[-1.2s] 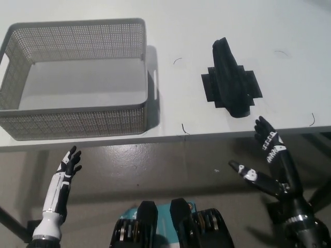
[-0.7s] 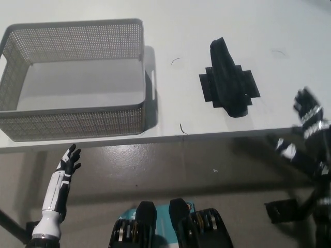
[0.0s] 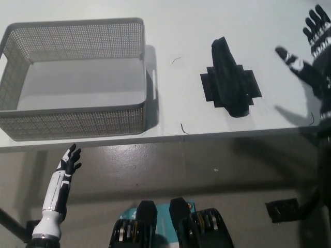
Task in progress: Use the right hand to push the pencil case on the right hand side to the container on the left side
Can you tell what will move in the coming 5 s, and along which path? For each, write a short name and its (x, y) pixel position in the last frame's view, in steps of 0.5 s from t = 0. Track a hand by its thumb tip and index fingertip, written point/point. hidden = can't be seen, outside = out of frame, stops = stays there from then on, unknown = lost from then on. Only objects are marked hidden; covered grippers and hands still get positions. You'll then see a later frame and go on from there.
black pencil case: (230, 79) (230, 79) (230, 79) (229, 79) (217, 82) (193, 86) (174, 90) (169, 96) stops
left robot hand: (71, 158)/(74, 145) (72, 159)/(76, 145) (72, 159)/(75, 145) (71, 158)/(75, 145) (69, 156)/(73, 143) (67, 154)/(71, 140) (67, 152)/(70, 139) (66, 151)/(69, 137) stops
right robot hand: (277, 49)/(318, 6) (260, 21)/(287, 3) (245, 32)/(269, 19) (230, 47)/(251, 36) (213, 62)/(232, 49) (188, 68)/(206, 52) (159, 57)/(177, 44) (132, 57)/(152, 45) (137, 54)/(157, 40) (169, 38)/(190, 12) (233, 71)/(261, 32)

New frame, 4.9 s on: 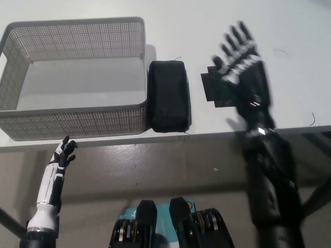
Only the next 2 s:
left robot hand: (64, 150)/(68, 136) (64, 150)/(68, 136) (64, 149)/(68, 136) (64, 158)/(68, 145) (59, 174)/(64, 159)
right robot hand: (215, 58)/(241, 23) (275, 114)/(312, 68) (273, 136)/(306, 98) (249, 135)/(277, 102) (242, 133)/(267, 101)

